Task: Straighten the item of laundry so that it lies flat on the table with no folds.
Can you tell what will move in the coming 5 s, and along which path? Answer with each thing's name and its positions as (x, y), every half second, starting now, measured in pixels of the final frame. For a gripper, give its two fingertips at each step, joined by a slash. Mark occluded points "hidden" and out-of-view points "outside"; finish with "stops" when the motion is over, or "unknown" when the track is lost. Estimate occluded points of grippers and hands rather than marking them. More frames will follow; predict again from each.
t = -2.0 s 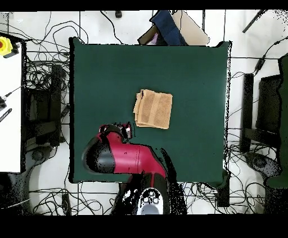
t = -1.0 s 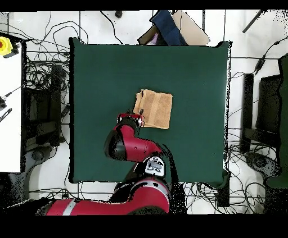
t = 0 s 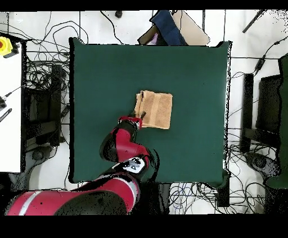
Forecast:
robot gripper: (135, 111)/(145, 112) (139, 114)/(149, 116) (143, 113)/(153, 115) (144, 111)/(154, 112) (144, 111)/(148, 111) (141, 113)/(145, 113) (128, 113)/(139, 114) (138, 112)/(150, 113) (140, 114)/(151, 115) (140, 114)/(151, 115) (139, 113)/(149, 115)

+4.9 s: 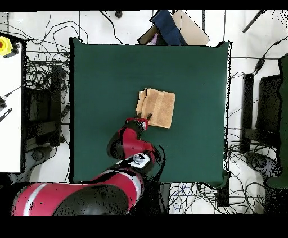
robot gripper: (140, 113)/(150, 114) (135, 115)/(144, 117) (135, 116)/(144, 119) (146, 117)/(156, 119) (148, 116)/(158, 118) (148, 116)/(158, 117) (149, 119)/(158, 120) (153, 121)/(162, 123) (150, 119)/(159, 120) (136, 117)/(145, 118) (127, 119)/(137, 120)

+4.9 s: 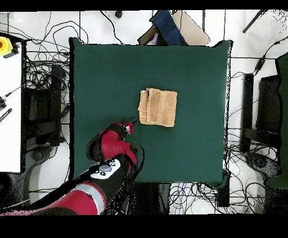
robot gripper: (127, 118)/(137, 119) (129, 121)/(136, 122) (135, 120)/(142, 121) (142, 119)/(148, 121) (150, 118)/(157, 121) (153, 118)/(162, 120) (153, 117)/(162, 118) (153, 116)/(160, 117) (152, 116)/(157, 116) stops

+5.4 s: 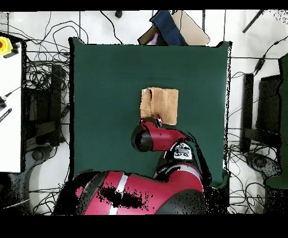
robot gripper: (153, 115)/(157, 115) (152, 115)/(156, 116) (150, 115)/(155, 116) (140, 115)/(148, 115) (129, 115)/(140, 115) (128, 115)/(140, 116) (129, 115)/(140, 116) (131, 114)/(142, 115) (134, 111)/(145, 112) (142, 106)/(154, 106) (153, 102)/(164, 103)

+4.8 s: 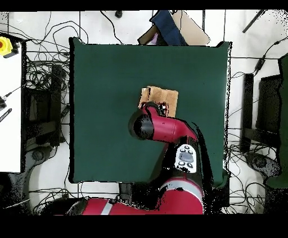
tan towel: (158, 106) (158, 106) (158, 106) (158, 106) (157, 107) (148, 114) (133, 131) (132, 143) (150, 145) (185, 143) (180, 132)
robot gripper: (151, 103)/(162, 104) (156, 101)/(166, 101) (159, 100)/(164, 100) (160, 100)/(163, 100) (158, 102)/(162, 103) (143, 116)/(147, 117) (120, 138)/(124, 139) (120, 151)/(124, 152) (147, 150)/(150, 152) (184, 146)/(187, 149) (179, 133)/(183, 136)

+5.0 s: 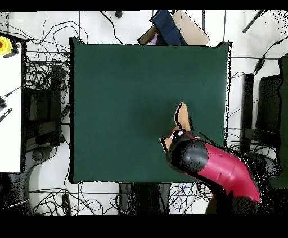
tan towel: (180, 132) (174, 130) (170, 131) (161, 130) (151, 129) (152, 129) (160, 128) (168, 128) stops
robot gripper: (179, 133)/(183, 136) (167, 128)/(171, 130) (151, 128)/(155, 130) (136, 128)/(140, 129) (127, 129)/(130, 130) (127, 129)/(131, 130) (136, 129)/(140, 131) (143, 133)/(151, 136) (145, 133)/(156, 138) (150, 124)/(161, 129) (152, 108)/(164, 112)

